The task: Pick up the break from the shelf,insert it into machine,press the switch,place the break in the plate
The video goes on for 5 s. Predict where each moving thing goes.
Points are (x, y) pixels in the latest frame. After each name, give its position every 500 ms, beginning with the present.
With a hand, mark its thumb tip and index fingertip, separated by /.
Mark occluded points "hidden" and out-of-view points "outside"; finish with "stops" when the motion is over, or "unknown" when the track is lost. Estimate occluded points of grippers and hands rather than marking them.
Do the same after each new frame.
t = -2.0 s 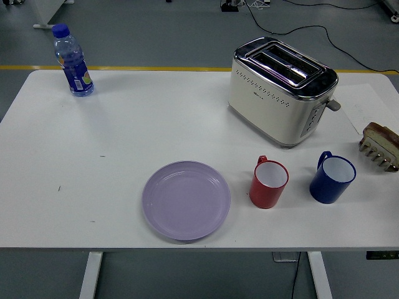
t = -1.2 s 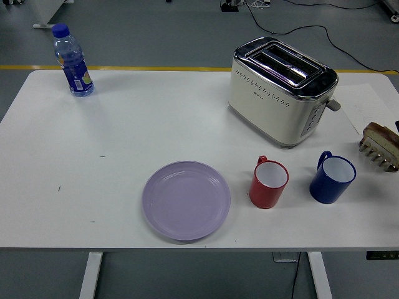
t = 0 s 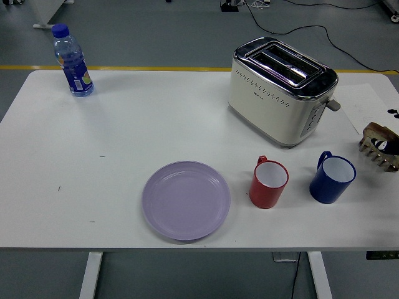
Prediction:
slice of bread: (383, 146) (383, 146) (383, 145) (385, 142) (387, 133) (393, 113) (398, 94) (396, 65) (376, 29) (343, 10) (308, 12)
five-fingered robot hand: (372, 140)/(388, 111) (373, 140)/(384, 117) (378, 138)/(382, 123) (386, 132)/(390, 118) (387, 121)/(393, 109) (396, 98)/(398, 88) outside outside (385, 6)/(390, 0) (353, 0)/(357, 0) (316, 0)/(321, 0)

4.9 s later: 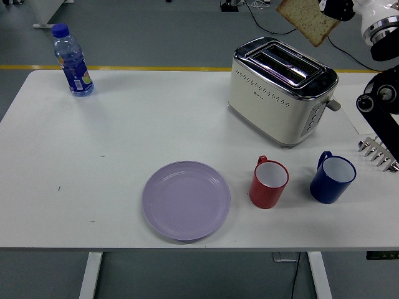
slice of bread: (312, 9) (291, 21) (289, 30) (290, 37) (289, 43) (287, 47) (287, 54) (277, 67) (272, 70) stops
five-fingered robot hand: (321, 0)/(326, 0) (295, 1)/(300, 0) (290, 11)/(295, 2) (290, 19)/(294, 10) (289, 27)/(292, 15) (286, 31)/(289, 19) (283, 39)/(285, 23) (272, 43)/(277, 19) (282, 35)/(294, 4) (315, 30)/(331, 4) (345, 48)/(359, 24)

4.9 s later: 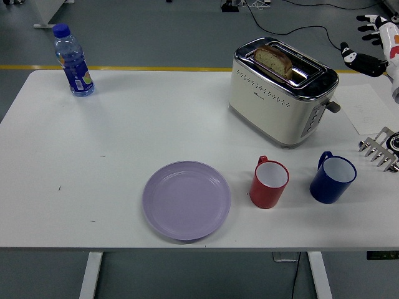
slice of bread: (272, 70) (272, 70) (272, 70) (272, 70) (272, 70) (272, 70) (271, 74) (270, 79) (271, 72) (272, 68) (272, 68)
grey toaster lever: (334, 105) (334, 105) (334, 105) (334, 105) (334, 105) (332, 107) (330, 113) (326, 119) (331, 110) (334, 105) (334, 105)
five-fingered robot hand: (343, 44)/(357, 18) (354, 68)/(364, 48) (353, 91)/(355, 80) (349, 107)/(343, 101) (344, 113)/(337, 106) (341, 114)/(333, 108) (339, 119)/(330, 113) (336, 126)/(327, 121) (342, 130)/(335, 125) (362, 119)/(355, 114) (374, 100)/(375, 86)

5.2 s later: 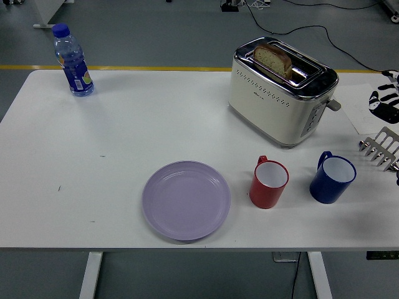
slice of bread: (272, 68) (272, 68) (272, 68) (272, 68) (272, 68) (272, 68) (272, 68) (272, 68) (274, 67) (274, 65) (274, 57)
five-fingered robot hand: (375, 92)/(382, 73) (345, 62)/(362, 38) (314, 43)/(339, 13) (284, 44)/(310, 11) (268, 54)/(289, 22) (258, 56)/(277, 26) (257, 60)/(272, 31) (262, 60)/(267, 38) (271, 60)/(273, 45) (272, 58)/(273, 45) (270, 46)/(271, 35)

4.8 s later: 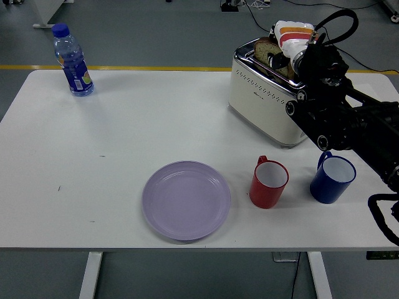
slice of bread: (273, 63) (275, 49) (282, 28) (286, 13) (259, 36) (214, 106) (191, 160) (175, 189) (171, 193) (173, 196) (175, 199)
five-fingered robot hand: (269, 54)/(271, 42) (271, 35)/(273, 24) (281, 14)/(284, 8) (292, 0)/(295, 0) (266, 16)/(272, 10) (219, 84)/(222, 72) (194, 138)/(196, 126) (178, 168)/(180, 155) (175, 172)/(177, 159) (178, 174)/(180, 162) (180, 178)/(180, 164)

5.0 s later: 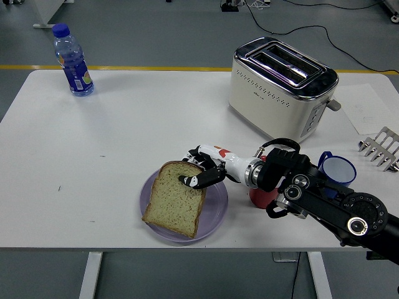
five-fingered robot hand: (180, 178)/(180, 164) (176, 178)/(176, 164) (174, 177)/(173, 161) (173, 172)/(167, 151) (168, 157)/(160, 130) (172, 114)/(164, 77) (256, 53)/(236, 20) (348, 36)/(328, 0) (398, 53)/(398, 9) outside outside

